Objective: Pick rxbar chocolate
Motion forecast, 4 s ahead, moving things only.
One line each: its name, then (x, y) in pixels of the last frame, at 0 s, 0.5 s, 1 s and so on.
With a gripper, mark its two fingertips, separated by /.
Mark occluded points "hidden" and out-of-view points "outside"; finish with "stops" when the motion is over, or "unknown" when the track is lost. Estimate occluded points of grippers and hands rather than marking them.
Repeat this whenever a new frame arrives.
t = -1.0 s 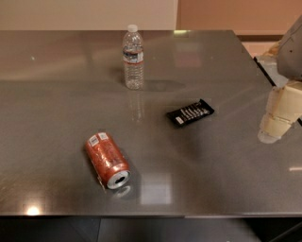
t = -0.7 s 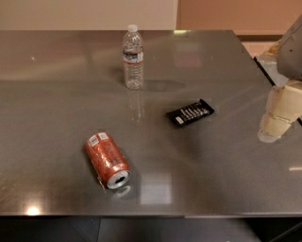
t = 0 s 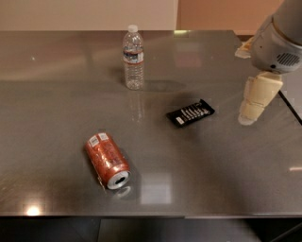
black chocolate RXBAR: (190, 113) (190, 113) (190, 113) (190, 113) (190, 113) (190, 114) (189, 115) (193, 112) (198, 103)
robot gripper: (237, 54)/(245, 122) (224, 58)/(236, 117) (210, 62)/(227, 112) (201, 72)/(222, 118) (196, 82)/(216, 123) (193, 93)/(210, 123) (194, 104)/(203, 117) (200, 100)/(208, 112) (205, 91)/(213, 104)

